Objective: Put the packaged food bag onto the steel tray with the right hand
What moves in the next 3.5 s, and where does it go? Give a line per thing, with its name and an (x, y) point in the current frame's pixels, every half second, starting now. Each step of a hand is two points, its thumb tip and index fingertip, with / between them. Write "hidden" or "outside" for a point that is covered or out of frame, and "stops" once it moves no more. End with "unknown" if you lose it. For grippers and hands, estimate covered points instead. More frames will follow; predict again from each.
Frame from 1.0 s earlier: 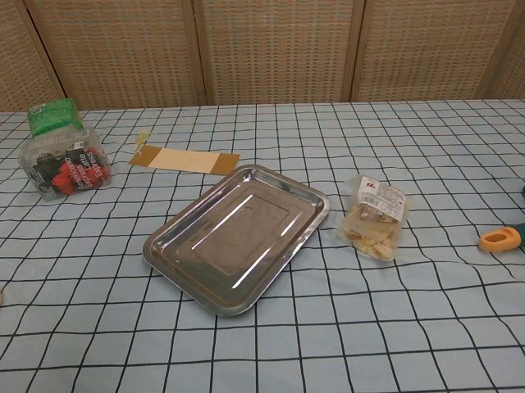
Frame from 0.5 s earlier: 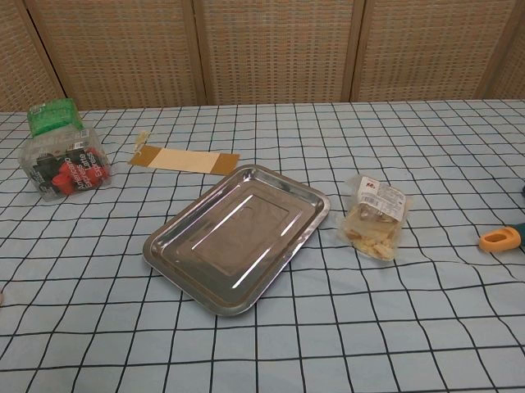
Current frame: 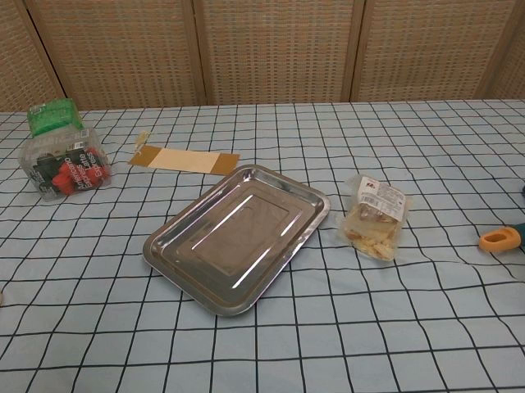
clear packaged food bag: (375, 218) (375, 218) (375, 218) (366, 217) (335, 212) (276, 198) (262, 196) (268, 216)
right robot hand: outside (433, 231)/(391, 156) (413, 239)/(373, 168) (390, 240)/(356, 180) (358, 226)/(329, 174) (300, 213)/(271, 159) (291, 203)/(263, 148) (325, 188)/(292, 112)

